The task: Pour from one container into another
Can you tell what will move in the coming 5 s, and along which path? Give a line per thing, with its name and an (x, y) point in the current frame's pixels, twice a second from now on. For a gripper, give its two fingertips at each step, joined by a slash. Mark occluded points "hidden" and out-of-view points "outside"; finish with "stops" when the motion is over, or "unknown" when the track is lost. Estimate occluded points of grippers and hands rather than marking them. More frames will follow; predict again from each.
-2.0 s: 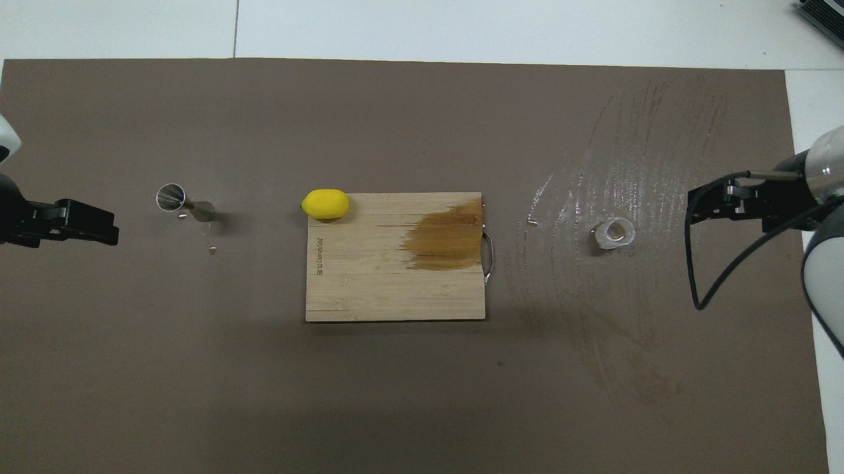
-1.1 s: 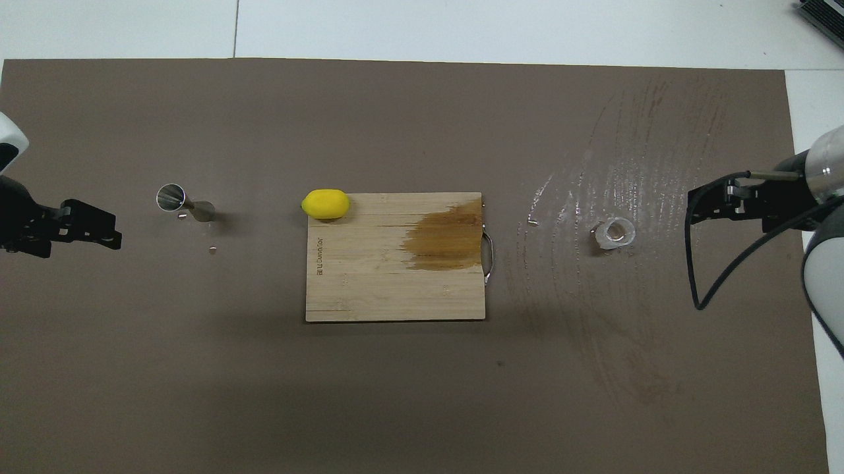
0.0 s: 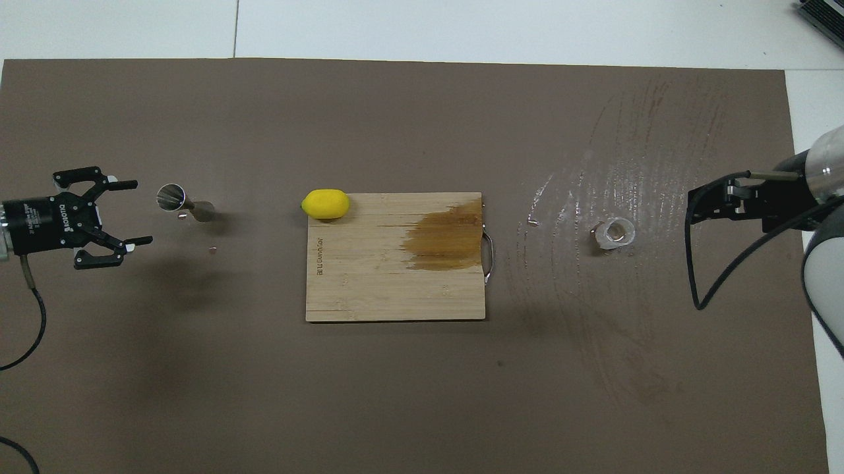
metal jigger: (186, 204) (186, 204) (186, 204) (186, 204) (194, 200) (228, 185) (281, 174) (379, 188) (444, 229) (443, 237) (437, 238)
robot's left gripper: (133, 184)/(148, 235) (138, 174)/(162, 212) (153, 178)/(176, 215) (165, 180)/(182, 206) (168, 179)/(184, 202) (182, 176)/(195, 198) (259, 145)/(271, 169) (381, 163)/(395, 188) (449, 215)/(463, 240) (443, 218)/(457, 243) (412, 186)/(440, 232)

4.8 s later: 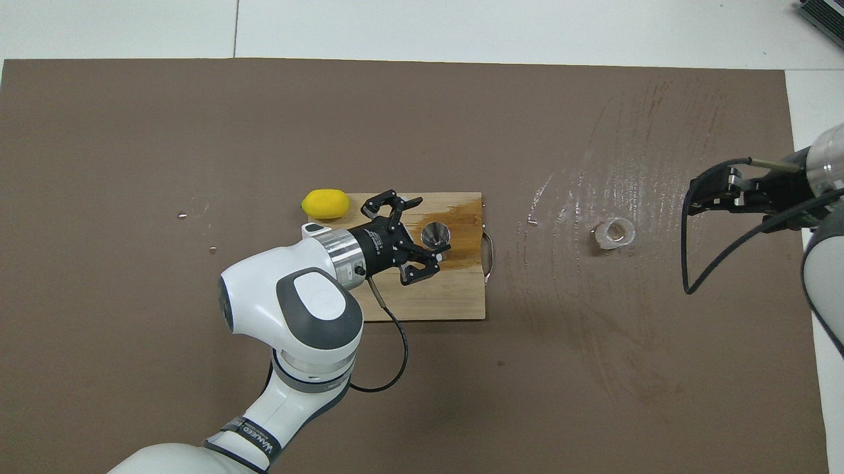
small clear glass: (615, 233) (615, 233) (615, 233) (615, 233) (615, 233) (615, 233) (615, 233) (591, 220) (557, 206) (500, 205) (470, 204)
robot's left gripper: (421, 200)/(446, 241) (370, 154)/(401, 206) (266, 108)/(295, 171) (157, 80)/(172, 148) (137, 118)/(99, 166) (130, 195)/(66, 205) (117, 222)/(48, 225) (117, 225)/(48, 228) (100, 241)/(27, 244) (96, 244)/(22, 247) (85, 244)/(11, 249)
robot's right gripper: (762, 222)/(692, 207) (733, 222)/(686, 175) (700, 229)/(675, 178) (661, 238)/(650, 190) (642, 244)/(635, 199) (620, 256)/(614, 213) (611, 253)/(607, 215) (607, 241)/(605, 217) (544, 221)/(544, 195) (493, 221)/(494, 194) (472, 220)/(471, 192)

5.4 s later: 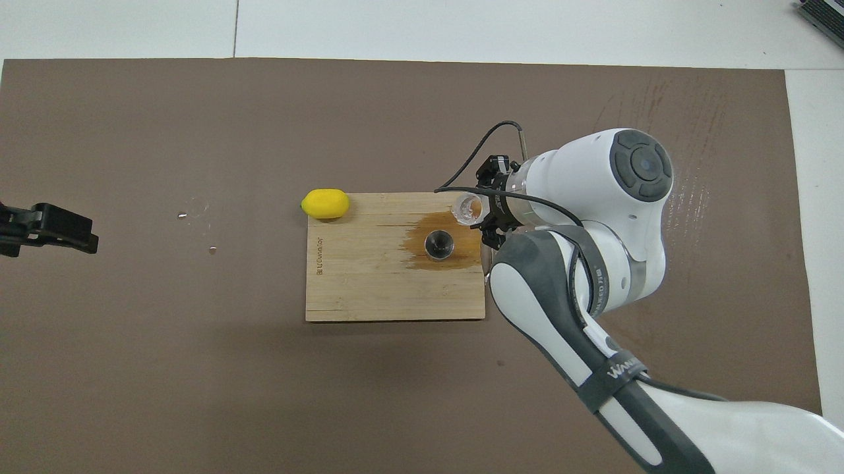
small clear glass: (470, 208) (455, 224) hidden hidden (450, 239) (458, 235) (487, 223) (547, 216) (587, 226) (586, 235) (583, 238)
robot's right gripper: (475, 224)/(472, 196) (468, 236)/(461, 209) (472, 247)/(463, 220) (473, 249)/(462, 222) (469, 251)/(461, 223) (470, 249)/(466, 220) (485, 235)/(486, 206) (536, 232)/(536, 206) (580, 241)/(578, 217) (576, 249)/(573, 225) (579, 256)/(574, 222)

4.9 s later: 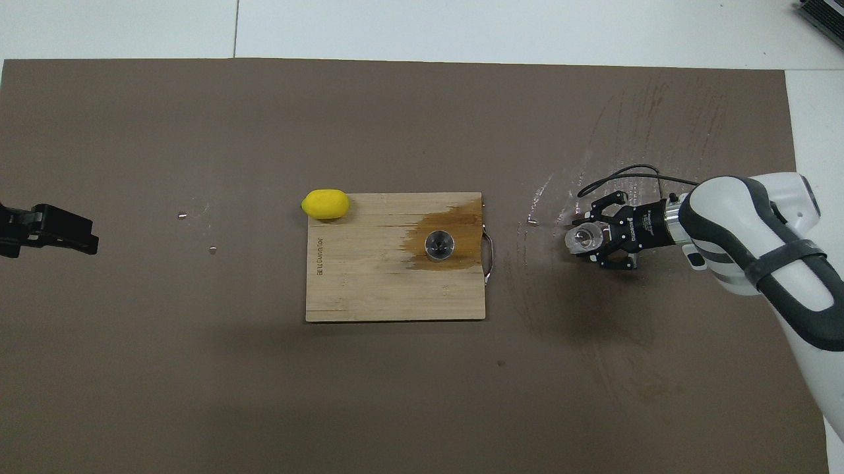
robot's right gripper: (576, 252)/(572, 225) (595, 260)/(588, 216) (641, 255)/(626, 209) (654, 253)/(621, 216) (620, 247)/(568, 236) (698, 188)/(633, 186) (749, 186)/(675, 182) (773, 192)/(697, 187) (777, 204)/(702, 198) (782, 233)/(709, 224) (776, 235)/(705, 225)

